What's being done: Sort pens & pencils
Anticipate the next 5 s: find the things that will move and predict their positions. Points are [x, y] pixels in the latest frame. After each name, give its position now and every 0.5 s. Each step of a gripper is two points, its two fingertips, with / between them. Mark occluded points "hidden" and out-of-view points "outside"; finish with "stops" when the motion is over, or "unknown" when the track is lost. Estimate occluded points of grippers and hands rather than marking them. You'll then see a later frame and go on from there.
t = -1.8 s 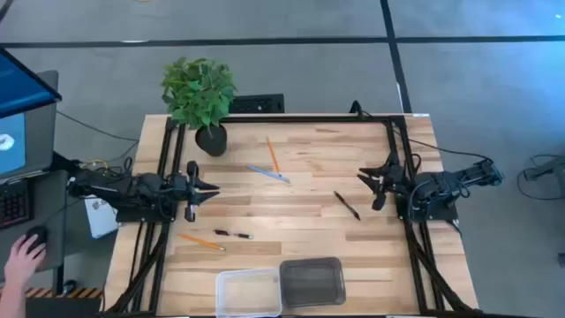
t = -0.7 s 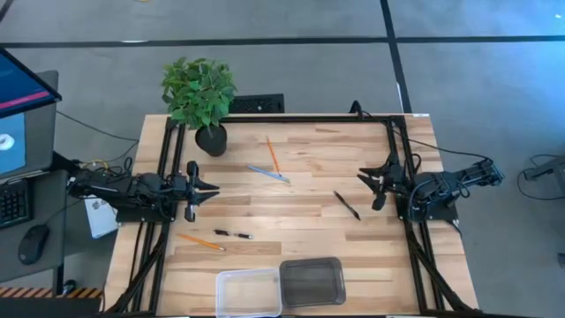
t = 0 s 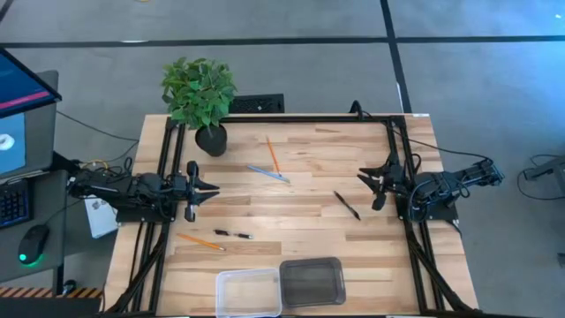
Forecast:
robot's right gripper: [357, 175]/[359, 169] [357, 175]/[359, 169] [357, 175]/[359, 169] [357, 174]/[359, 169] [359, 174]/[364, 161] [368, 170]/[379, 162] [369, 188]/[382, 181] [366, 184]/[379, 181] [367, 194]/[379, 190] [365, 197]/[378, 192] [356, 198]/[368, 194]

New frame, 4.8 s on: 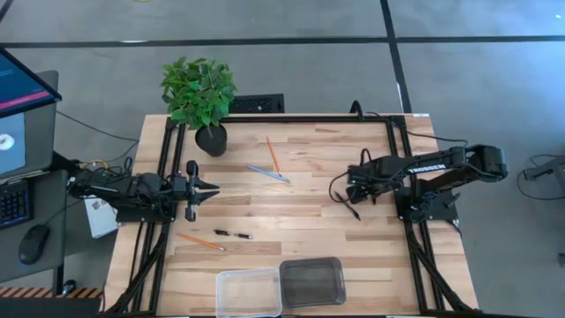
black pen: [371, 187] [366, 188] [363, 188] [363, 188] [361, 187] [345, 187] [319, 211] [321, 243] [322, 275] stops
robot's right gripper: [360, 198]/[372, 194] [356, 195]/[368, 190] [356, 198]/[367, 195] [361, 200]/[365, 198] [357, 194]/[360, 193] [346, 196]/[348, 195] [325, 227]/[325, 225] [329, 253]/[328, 250] [327, 279]/[325, 277] stops

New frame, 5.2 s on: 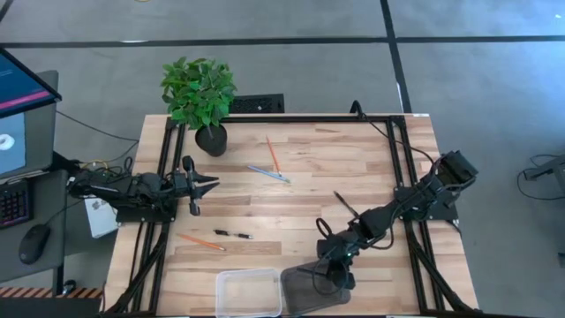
black pen: [347, 205] [347, 205] [347, 205] [347, 205] [347, 205] [347, 205] [347, 205] [346, 206] [344, 205] [338, 204] [334, 203]
robot's right gripper: [328, 279]/[327, 276] [326, 278]/[325, 272] [335, 225]/[337, 220] [352, 208]/[356, 204] [350, 213]/[355, 209] [348, 215]/[356, 207] [349, 217]/[356, 209] [353, 217]/[358, 212] [355, 215]/[357, 213] [343, 212]/[343, 212] [340, 206]/[342, 204]

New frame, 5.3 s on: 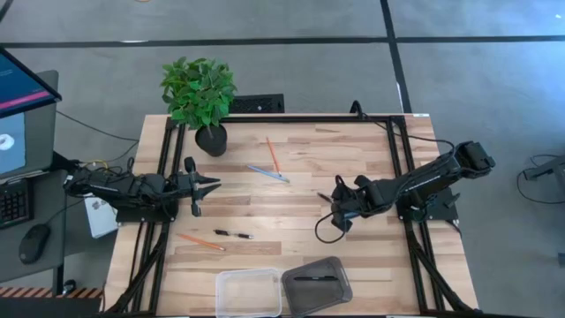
black pen: [334, 203] [334, 203] [334, 203] [334, 203] [334, 203] [334, 203] [334, 203] [334, 203] [331, 206] [324, 225] [323, 271]
robot's right gripper: [341, 205]/[343, 201] [339, 207]/[343, 201] [328, 202]/[334, 194] [324, 195]/[329, 188] [324, 196]/[328, 190] [323, 202]/[327, 196] [325, 203]/[327, 200] [325, 202]/[326, 199] [322, 202]/[323, 200] [309, 228]/[309, 226] [313, 281]/[312, 278]

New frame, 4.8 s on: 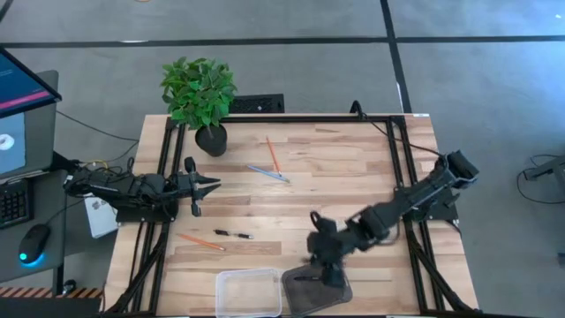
black pen: [323, 261] [324, 285] [321, 288] [319, 286] stops
robot's left gripper: [221, 181]/[221, 185] [221, 181]/[221, 185] [221, 182]/[221, 185] [221, 182]/[221, 185] [221, 182]/[221, 185] [221, 181]/[221, 185] [221, 182]/[221, 185] [221, 183]/[221, 187] [222, 192]/[220, 203] stops
robot's right gripper: [312, 265]/[312, 262] [311, 287]/[311, 284] [308, 293]/[308, 287] [309, 294]/[309, 288] [303, 278]/[301, 265] [295, 211]/[295, 201] [291, 202]/[291, 193] [297, 206]/[297, 197] [292, 207]/[292, 199] [289, 191]/[290, 183] [287, 184]/[289, 176]

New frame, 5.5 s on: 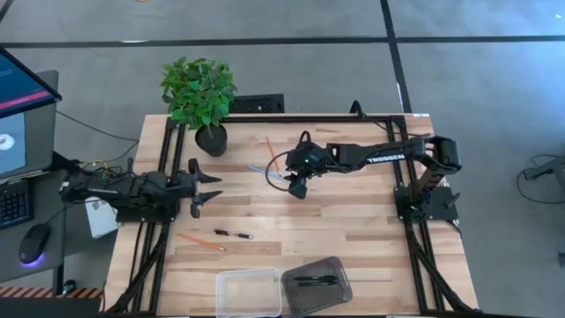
robot's left gripper: [222, 181]/[223, 191] [230, 177]/[231, 187] [247, 173]/[247, 183] [250, 173]/[250, 183] [250, 173]/[250, 183] [250, 173]/[250, 183] [250, 173]/[250, 183] [249, 174]/[249, 184] stops

